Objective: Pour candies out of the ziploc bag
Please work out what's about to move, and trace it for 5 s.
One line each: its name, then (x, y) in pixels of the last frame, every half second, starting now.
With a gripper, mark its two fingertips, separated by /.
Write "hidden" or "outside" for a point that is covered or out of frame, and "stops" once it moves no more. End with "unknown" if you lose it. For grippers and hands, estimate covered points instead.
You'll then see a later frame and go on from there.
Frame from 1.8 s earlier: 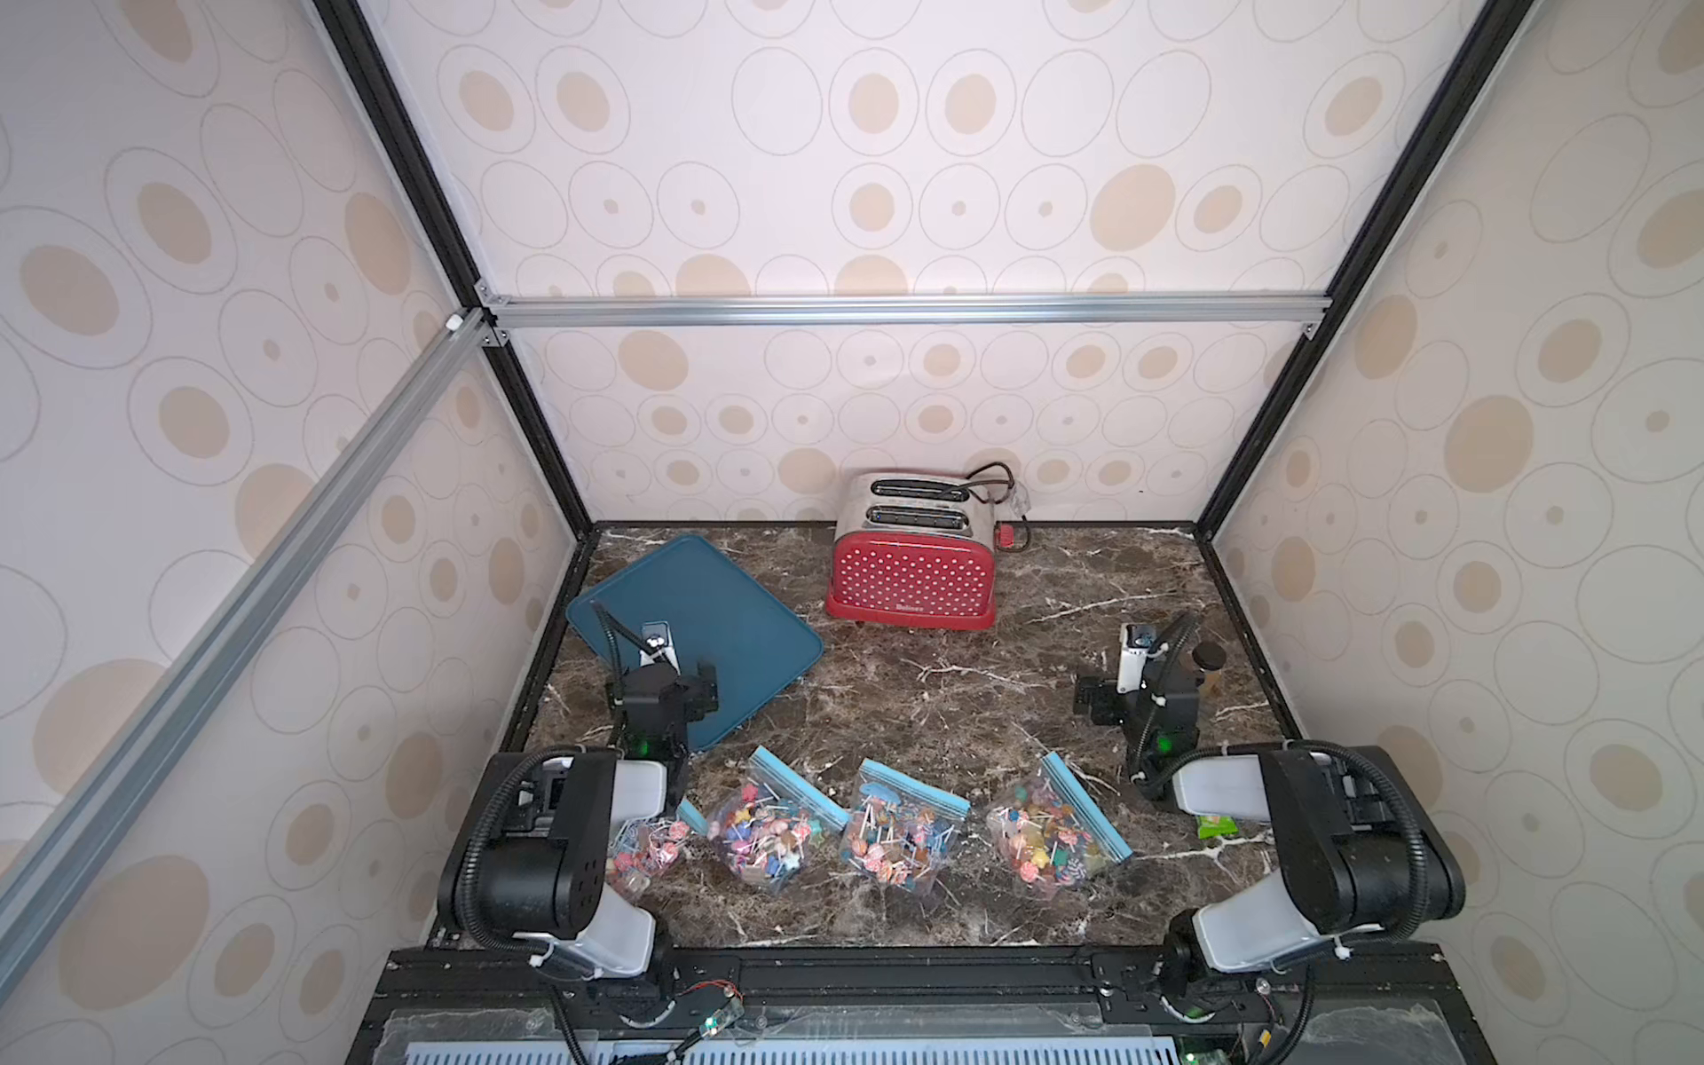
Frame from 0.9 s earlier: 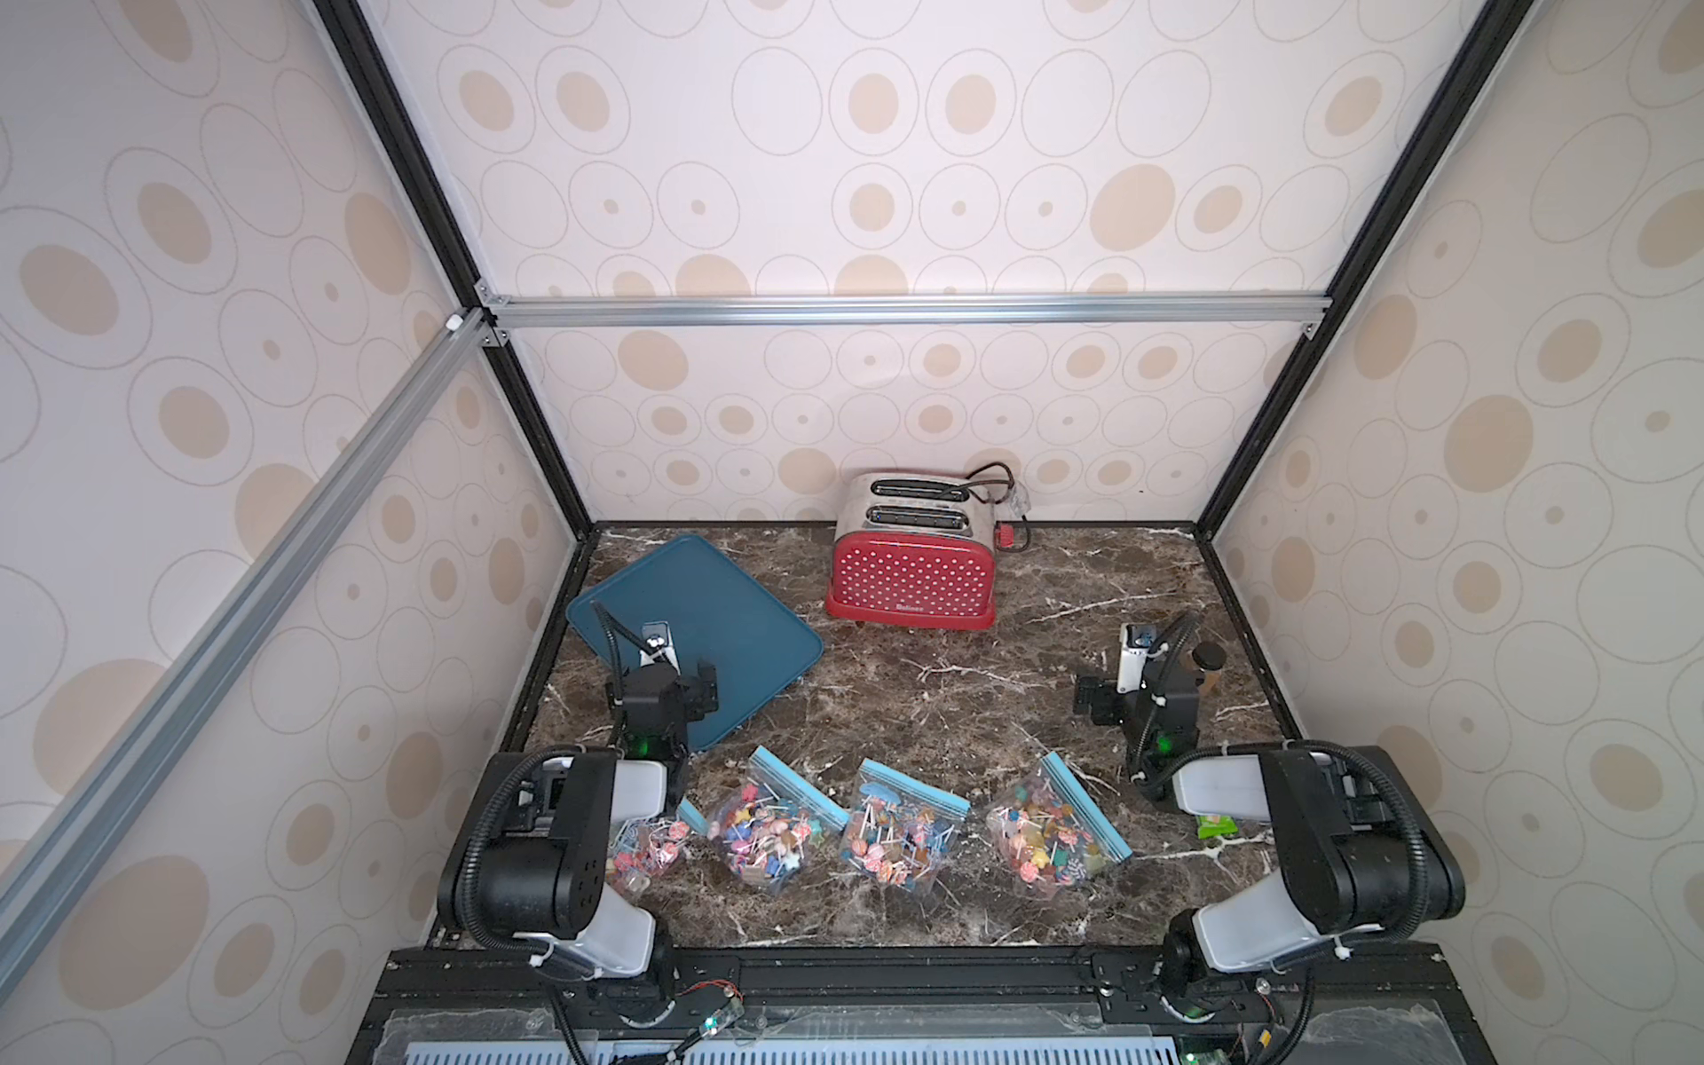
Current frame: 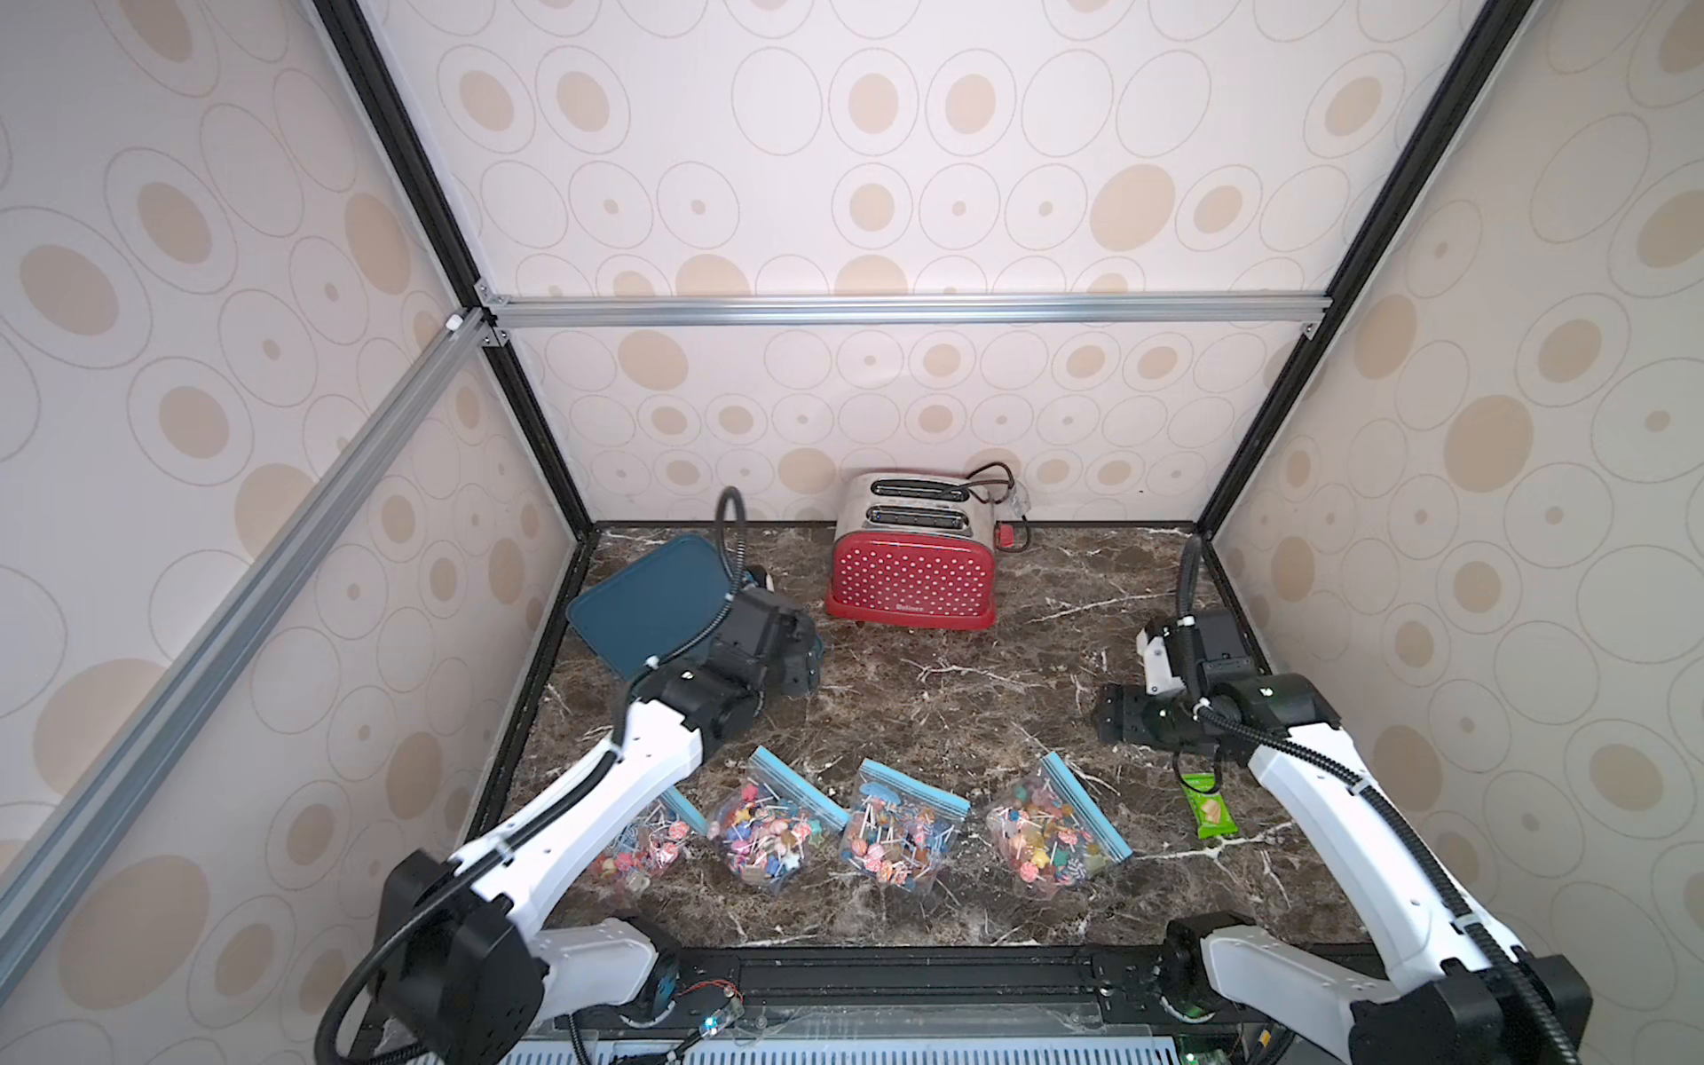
teal tray: (695, 639) (695, 639) (695, 639) (679, 639) (665, 655) (703, 670) (766, 675) (823, 677) (852, 679) stops
left gripper: (762, 658)/(796, 671) (764, 663)/(796, 679) (776, 665)/(796, 677) (783, 664)/(794, 671) (795, 661)/(803, 667) (836, 659)/(844, 664) (892, 657)/(900, 662) (943, 654)/(951, 659) (962, 644)/(979, 654) (853, 611)/(884, 624) (750, 609)/(777, 620)
right gripper: (1145, 722)/(1180, 711) (1065, 748)/(1097, 730) (1069, 742)/(1101, 724) (1073, 740)/(1105, 722) (1087, 742)/(1119, 723) (1102, 745)/(1134, 727) (1108, 745)/(1140, 726) (1097, 736)/(1129, 717) (1078, 725)/(1109, 705) (1038, 706)/(1064, 683) (990, 689)/(1006, 667)

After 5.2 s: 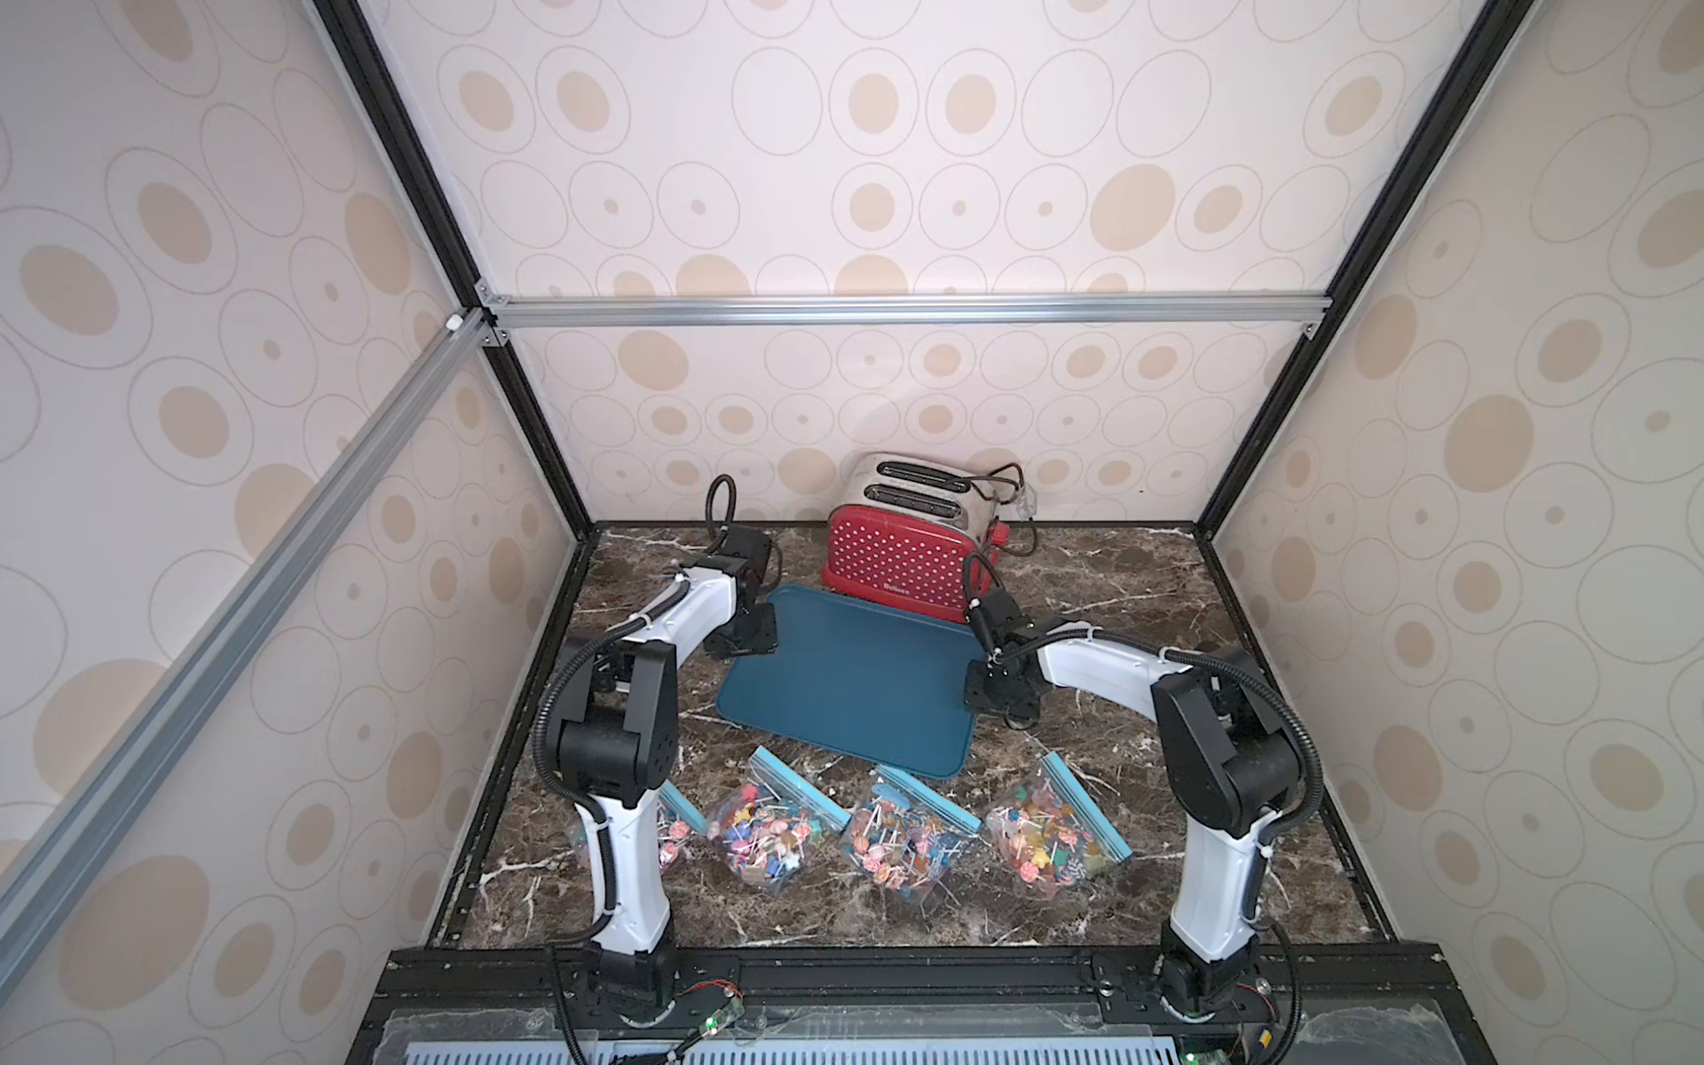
teal tray: (852, 679) (855, 682) (877, 676) (899, 671) (914, 668) stops
ziploc bag of candies: (1054, 825) (1054, 825) (1054, 825) (1054, 825) (1054, 825) (1054, 825) (1054, 825) (1054, 825) (1054, 824) (1054, 820) (993, 799)
left gripper: (748, 623)/(772, 634) (751, 636)/(759, 642) (767, 639)/(775, 644) (784, 641)/(792, 646) (796, 642)/(804, 647) (796, 656)/(810, 665) (807, 672)/(836, 688) (938, 738)/(948, 769) (1029, 788)/(1020, 822) (1033, 796)/(1028, 812) (998, 764)/(996, 775)
right gripper: (977, 687)/(991, 666) (975, 676)/(980, 668) (996, 663)/(1001, 655) (1017, 650)/(1022, 642) (1030, 643)/(1035, 635) (1047, 648)/(1062, 635) (1085, 689)/(1115, 672) (1130, 751)/(1162, 736) (1168, 750)/(1200, 740) (1166, 756)/(1198, 745) (1116, 785)/(1134, 761)

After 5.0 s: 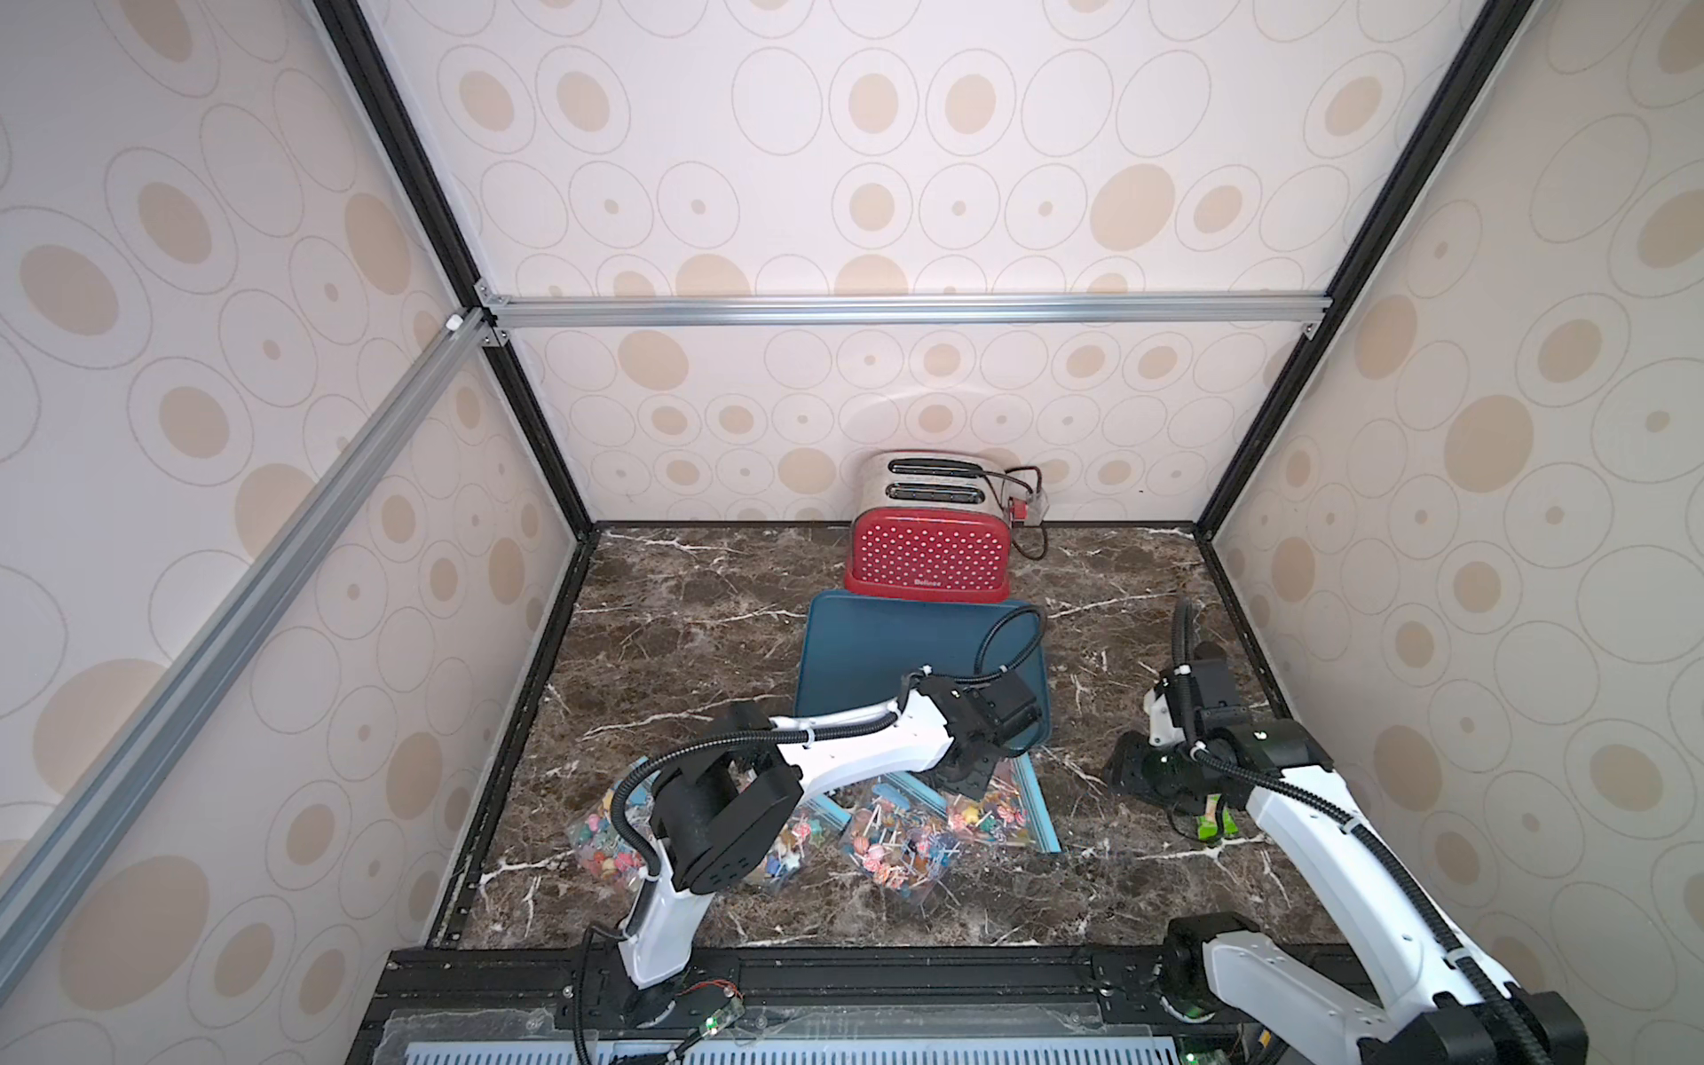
ziploc bag of candies: (993, 799) (977, 801) (977, 804) (977, 804) (977, 804) (975, 804) (963, 802) stops
left gripper: (998, 764)/(996, 775) (1012, 738)/(1012, 767) (1061, 782)/(1054, 813) (1071, 788)/(1064, 819) (1057, 788)/(1051, 818) (1040, 793)/(1037, 814) (1019, 796)/(1018, 809) (996, 796)/(996, 807) stops
right gripper: (1116, 785)/(1134, 761) (1126, 761)/(1145, 738) (1164, 748)/(1178, 722) (1167, 743)/(1180, 716) (1162, 743)/(1175, 716) (1161, 743)/(1174, 716) (1132, 748)/(1144, 719) (1065, 768)/(1075, 738) (1035, 786)/(1042, 757) (1012, 798)/(1017, 769) (1012, 792)/(1017, 767)

